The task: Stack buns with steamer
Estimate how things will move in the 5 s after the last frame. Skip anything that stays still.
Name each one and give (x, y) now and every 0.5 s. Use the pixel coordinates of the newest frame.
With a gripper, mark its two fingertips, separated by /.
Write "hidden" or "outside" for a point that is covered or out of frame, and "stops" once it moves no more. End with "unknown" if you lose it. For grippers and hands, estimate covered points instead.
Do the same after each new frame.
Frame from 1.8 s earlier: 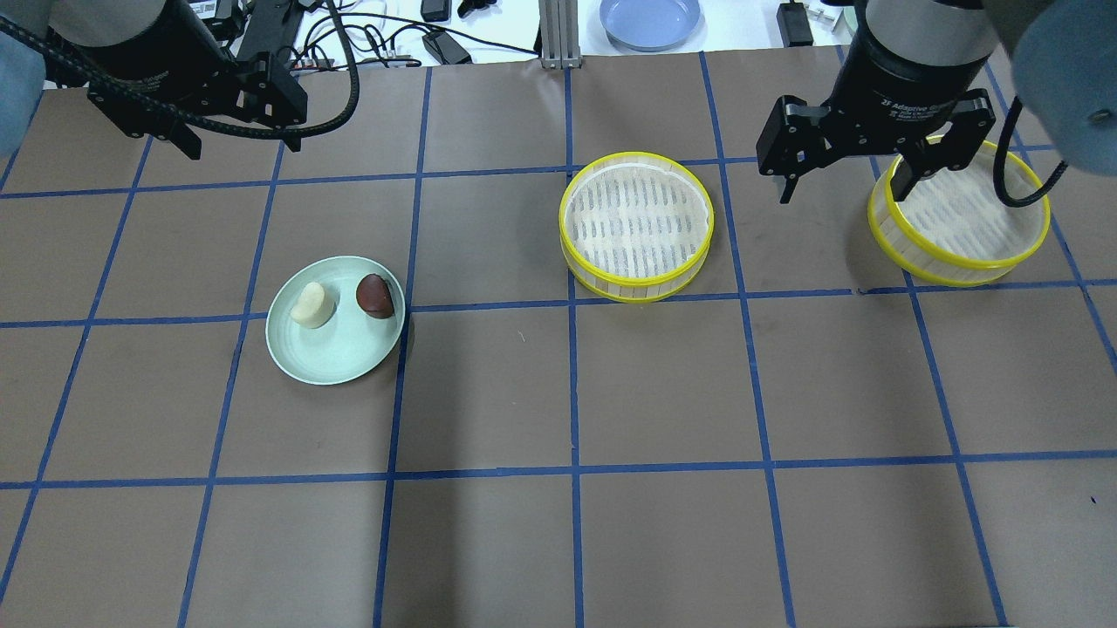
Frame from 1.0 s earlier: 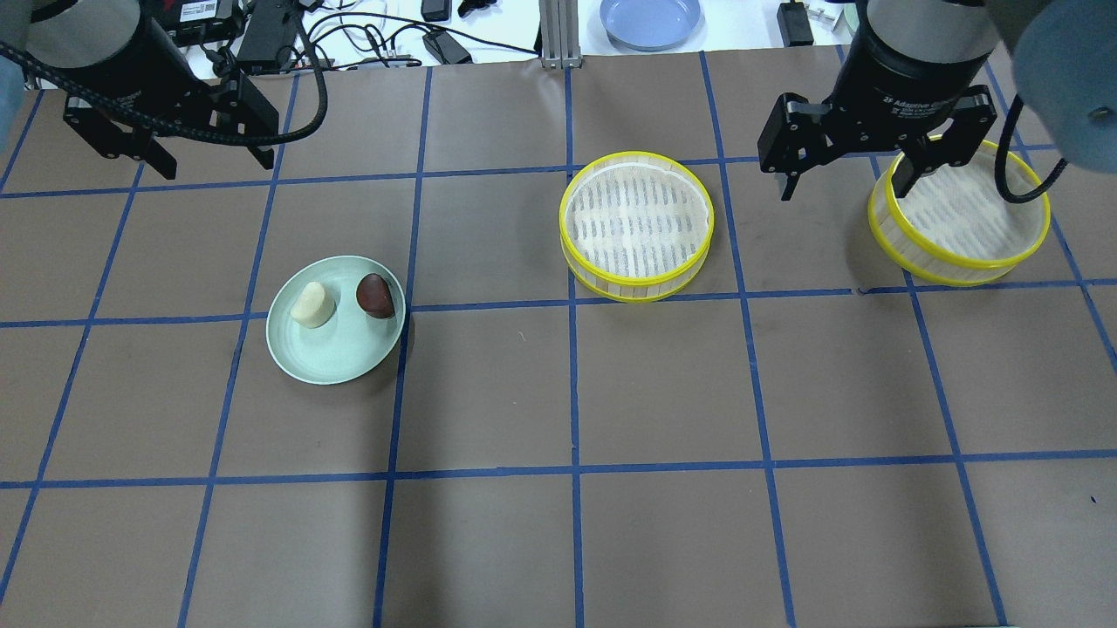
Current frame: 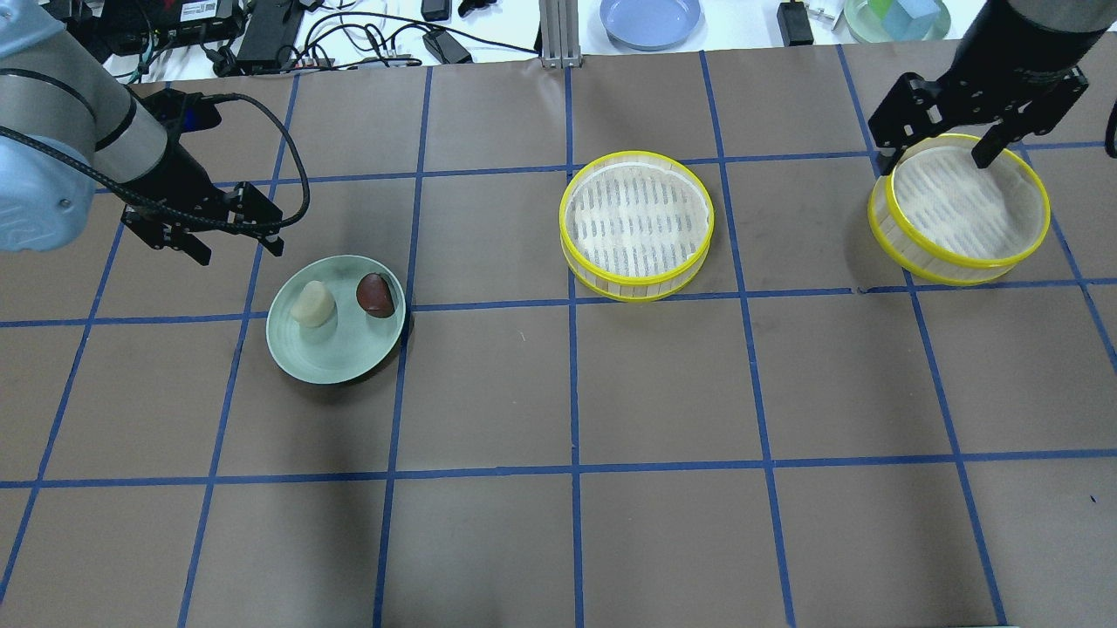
white bun: (312, 304) (312, 307) (312, 304) (311, 300) (354, 238) (401, 173) (486, 162) (584, 173) (600, 203) (605, 206) hidden
yellow-rimmed steamer tray: (958, 209) (958, 209) (958, 209) (958, 209) (966, 215) (973, 222) (970, 214) (959, 201) (899, 179) (864, 176) (803, 177)
robot's left gripper: (238, 276)/(297, 275) (267, 302)/(319, 305) (283, 318)/(329, 321) (295, 308)/(312, 309) (289, 246)/(295, 246) (380, 189)/(385, 188) (507, 159)/(511, 156) (575, 185)/(578, 183) (596, 209)/(612, 199) (575, 205)/(623, 169) (449, 167)/(506, 140)
robot's right gripper: (950, 162)/(1033, 155) (1035, 175)/(1110, 171) (1046, 195)/(1114, 190) (1034, 211)/(1096, 206) (1033, 213)/(1083, 207) (1049, 213)/(1057, 213) (1062, 204)/(1068, 203) (1040, 192)/(1047, 192) (984, 175)/(991, 175) (943, 176)/(950, 177) (889, 172)/(896, 173)

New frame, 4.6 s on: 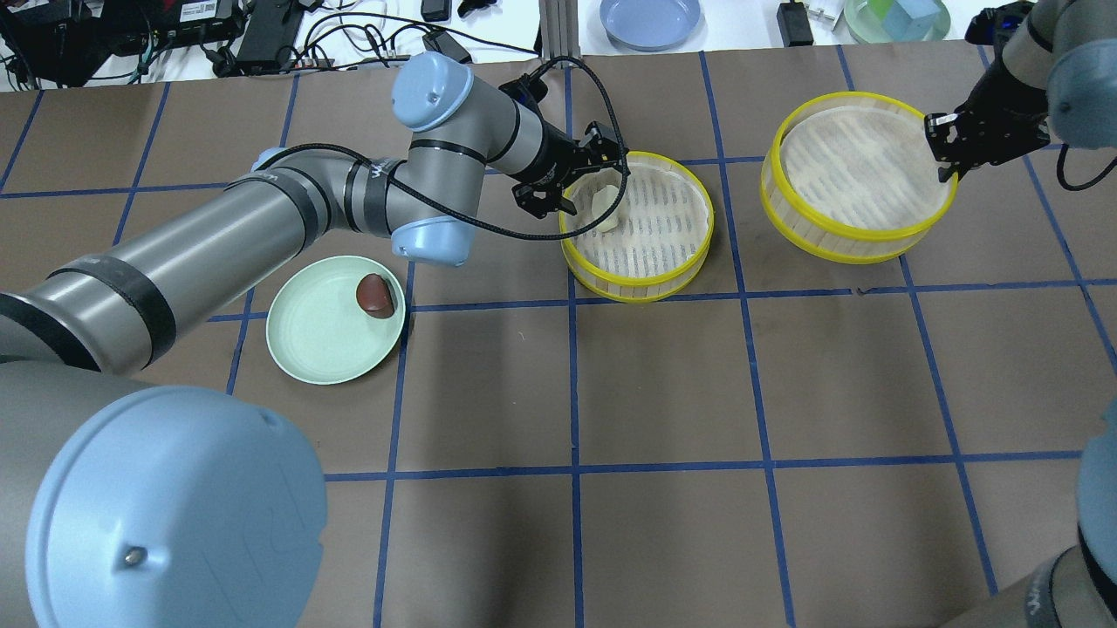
brown bun: (375, 295) (375, 295) (375, 295) (375, 295) (371, 298) (368, 300) (363, 272) (367, 212) (390, 183) (457, 160) (531, 148)
yellow-rimmed steamer tray: (859, 176) (792, 177) (726, 177) (671, 181) (660, 192) (649, 204) (642, 193) (640, 192) (639, 196) stops
robot's left gripper: (569, 199)/(618, 163) (419, 164)/(476, 139) (321, 211)/(377, 184) (326, 280)/(377, 248) (334, 298)/(382, 267) (348, 312)/(380, 291) (356, 277)/(362, 273) (359, 207)/(364, 203) (389, 177)/(393, 173) (462, 143)/(466, 138) (525, 148)/(528, 142)
robot's right gripper: (936, 176)/(943, 177) (878, 172)/(884, 173) (791, 181)/(798, 183) (744, 193)/(750, 194) (731, 205)/(738, 207) (728, 211)/(735, 212) (720, 201)/(727, 202) (718, 201)/(724, 202) (717, 205)/(723, 206) (715, 205)/(725, 207) (704, 180)/(748, 190)

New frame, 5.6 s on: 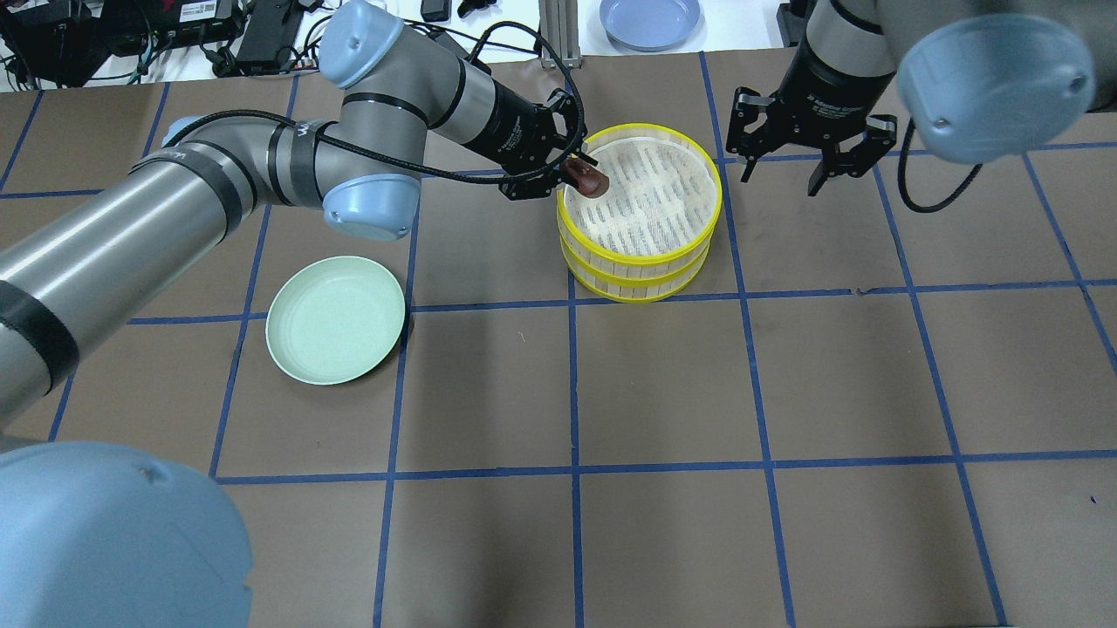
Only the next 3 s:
brown bun: (586, 178) (586, 205) (624, 196) (640, 194) stops
robot's left gripper: (583, 178)/(589, 167) (573, 196)/(606, 138) (570, 185)/(605, 124) (503, 166)/(556, 120) (347, 154)/(420, 141) (221, 189)/(309, 185) (209, 201)/(300, 194)
robot's right gripper: (748, 176)/(810, 190) (790, 201)/(864, 213) (801, 197)/(887, 199) (787, 212)/(887, 217) (785, 194)/(883, 191) (773, 197)/(866, 181) (770, 189)/(861, 171)

